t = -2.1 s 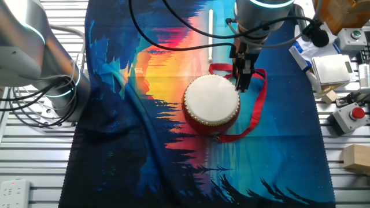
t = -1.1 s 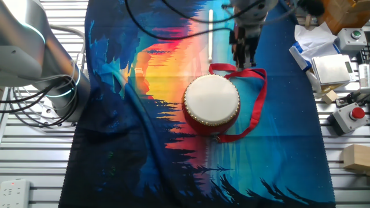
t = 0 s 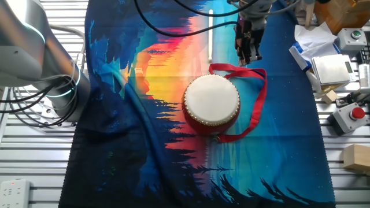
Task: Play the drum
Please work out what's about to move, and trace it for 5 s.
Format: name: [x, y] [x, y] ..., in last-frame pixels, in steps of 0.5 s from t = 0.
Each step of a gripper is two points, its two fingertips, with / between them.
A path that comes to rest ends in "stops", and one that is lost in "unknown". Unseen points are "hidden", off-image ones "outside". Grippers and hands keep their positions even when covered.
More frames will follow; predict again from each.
gripper: [242, 65]/[242, 65] [242, 65]/[242, 65] [242, 65]/[242, 65] [242, 65]/[242, 65] [242, 65]/[242, 65] [242, 65]/[242, 65] [242, 65]/[242, 65] [242, 65]/[242, 65] [241, 60]/[241, 60] [234, 37]/[234, 37] [232, 15]/[232, 15]

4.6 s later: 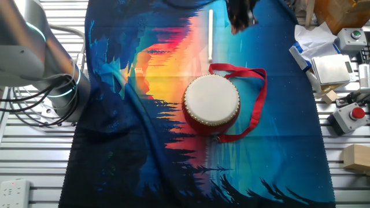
gripper: [234, 37]/[234, 37] [232, 15]/[232, 15] outside outside [198, 8]/[203, 8] [211, 10]/[217, 9] [217, 14]/[222, 14] [216, 18]/[221, 17] [216, 23]/[221, 22] [216, 26]/[221, 25] [216, 20]/[221, 19]

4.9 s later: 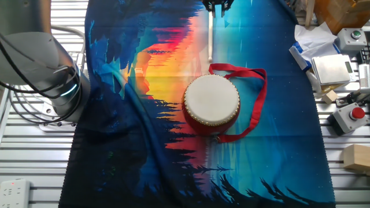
white wooden drumstick: [210, 36] [210, 36] [210, 36] [210, 36] [210, 36] [210, 36] [211, 34] [211, 29] [209, 21] [214, 22] [219, 25]
gripper: [216, 20]/[221, 19] [215, 20]/[220, 20] [210, 24]/[216, 24] [207, 26]/[217, 26] [207, 28]/[217, 27] [207, 27]/[216, 27] [211, 27]/[214, 27] [210, 19]/[213, 19] [209, 12]/[213, 12] [215, 11]/[218, 11] [218, 12]/[222, 12]

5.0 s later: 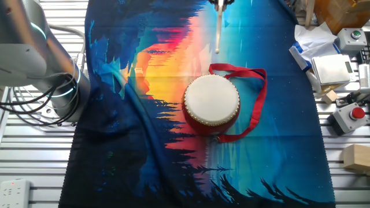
white wooden drumstick: [219, 25] [220, 28] [219, 36] [217, 41] [215, 45] [213, 50] [219, 55] [223, 55] [220, 38] [225, 32] [222, 32]
gripper: [218, 12]/[222, 12] [219, 17]/[222, 17] [217, 23]/[221, 23] [214, 29]/[218, 29] [215, 32]/[218, 32] [212, 32]/[216, 32] [216, 33]/[219, 33] [223, 42]/[227, 42] [220, 23]/[223, 23] [224, 20]/[228, 21] [223, 21]/[227, 21]

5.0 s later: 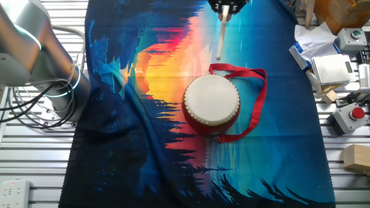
white wooden drumstick: [222, 32] [222, 32] [219, 38] [216, 44] [213, 49] [218, 55] [222, 59] [221, 52] [219, 49] stops
gripper: [223, 21]/[227, 21] [223, 21]/[226, 21] [222, 23]/[225, 23] [218, 28]/[222, 29] [215, 35]/[219, 35] [217, 49]/[220, 50] [223, 45]/[227, 46] [222, 40]/[226, 40] stops

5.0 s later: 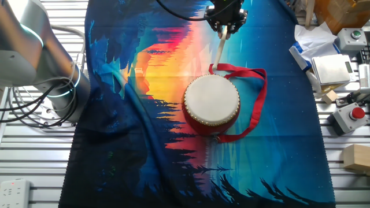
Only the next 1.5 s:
white wooden drumstick: [220, 48] [220, 47] [219, 44] [217, 40]
gripper: [222, 38]/[226, 39] [222, 38]/[225, 39] [222, 37]/[225, 38] [219, 31]/[222, 32]

